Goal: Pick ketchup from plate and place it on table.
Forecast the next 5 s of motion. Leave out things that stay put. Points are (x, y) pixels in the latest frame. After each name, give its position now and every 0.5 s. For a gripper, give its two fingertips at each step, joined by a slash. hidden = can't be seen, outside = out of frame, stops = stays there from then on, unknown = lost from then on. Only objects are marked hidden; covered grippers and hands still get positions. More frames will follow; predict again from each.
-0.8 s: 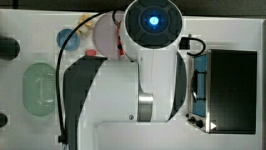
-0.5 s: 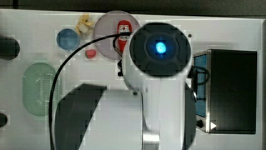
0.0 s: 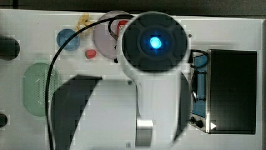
red ketchup bottle: (124, 39) (124, 39) (124, 39) hidden hidden hidden hidden (127, 45) (133, 55) (142, 68) (150, 81)
gripper: (149, 75)/(127, 55) (142, 67)/(123, 57) (138, 62)/(120, 56) (136, 47)/(118, 43) (134, 43)/(117, 40) (134, 43)/(119, 41) (133, 39)/(121, 37) (135, 46)/(123, 44) (142, 39)/(127, 35) (172, 57)/(155, 50) (162, 85)/(148, 79)

